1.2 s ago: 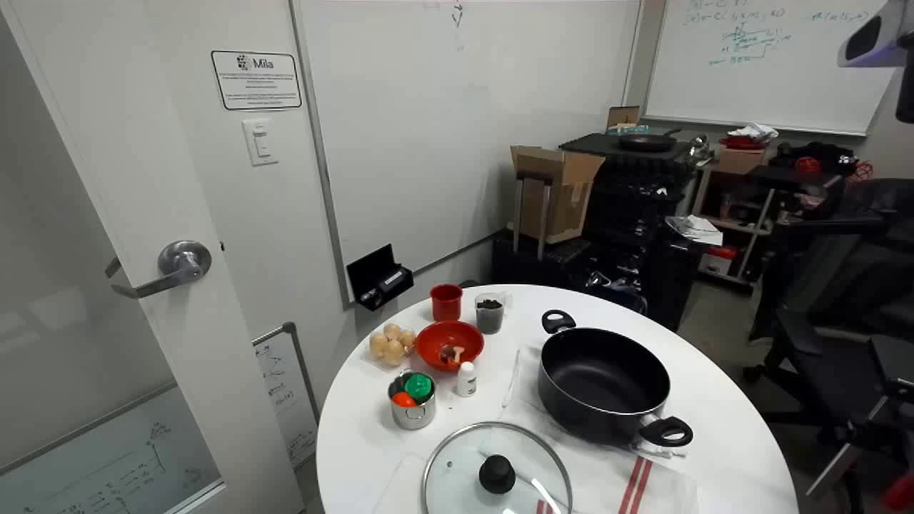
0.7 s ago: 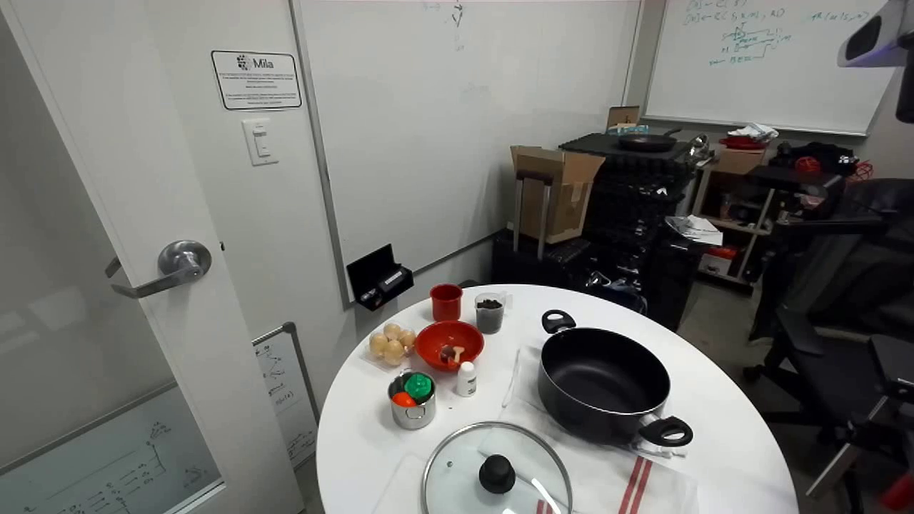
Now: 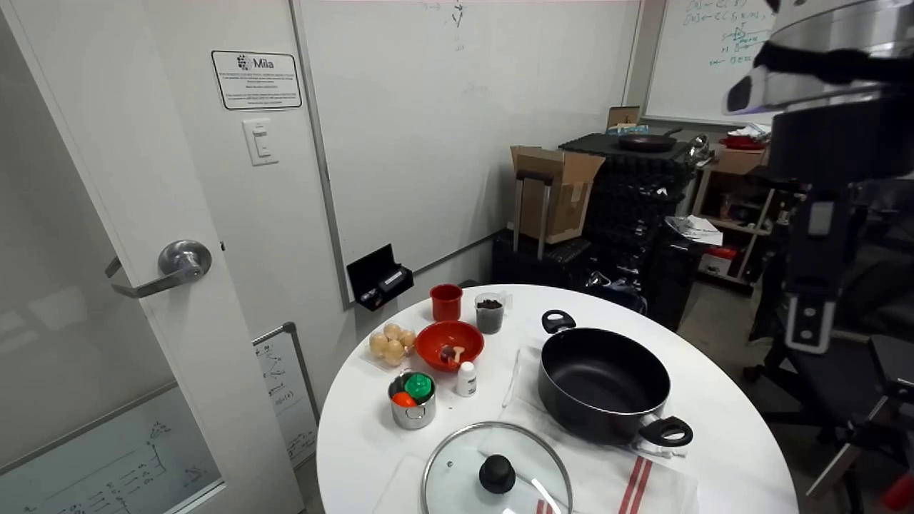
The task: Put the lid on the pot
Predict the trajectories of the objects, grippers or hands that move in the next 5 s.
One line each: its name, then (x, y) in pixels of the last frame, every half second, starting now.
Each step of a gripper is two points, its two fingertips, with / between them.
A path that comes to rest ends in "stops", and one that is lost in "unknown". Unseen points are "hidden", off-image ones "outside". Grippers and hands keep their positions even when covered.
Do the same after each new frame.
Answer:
glass lid with black knob: (497, 483) (497, 483) (497, 483) (497, 483) (497, 483) (497, 483) (497, 483) (496, 483) (495, 483) (491, 479) (486, 459)
gripper: (815, 307)/(800, 343) (654, 340)/(626, 390) (560, 354)/(526, 400) (525, 396)/(491, 442) (508, 428)/(474, 471) (510, 442)/(476, 480) (513, 451)/(480, 489) (512, 451)/(480, 486) (503, 458)/(486, 477) (499, 453)/(481, 471) (492, 427)/(473, 445)

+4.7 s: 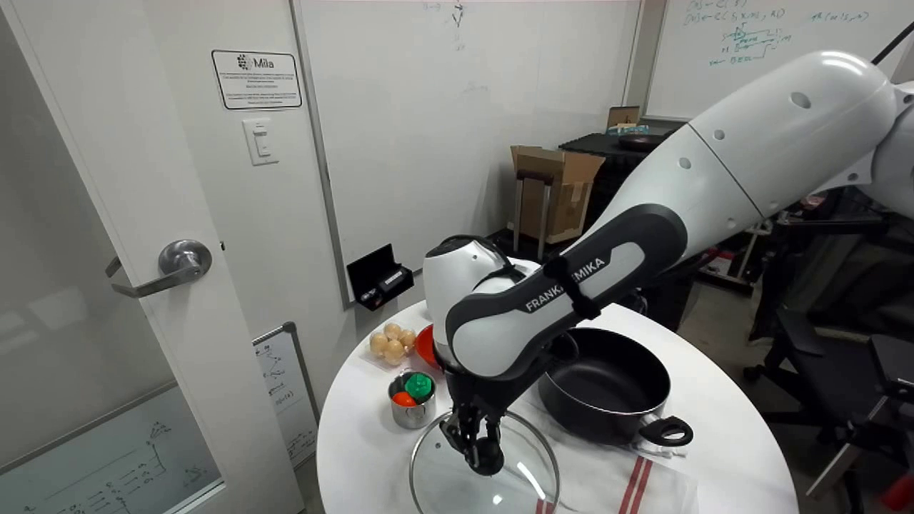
glass lid with black knob: (484, 470) (488, 450) (516, 417) (546, 382) (575, 347) (586, 340) (596, 355) (595, 360) stops
gripper: (493, 442)/(474, 460) (494, 414)/(475, 432) (520, 378)/(500, 396) (559, 343)/(539, 356) (585, 319)/(564, 326) (597, 317)/(575, 320) (607, 333)/(584, 336) (606, 337)/(583, 339) (604, 346)/(581, 347) stops

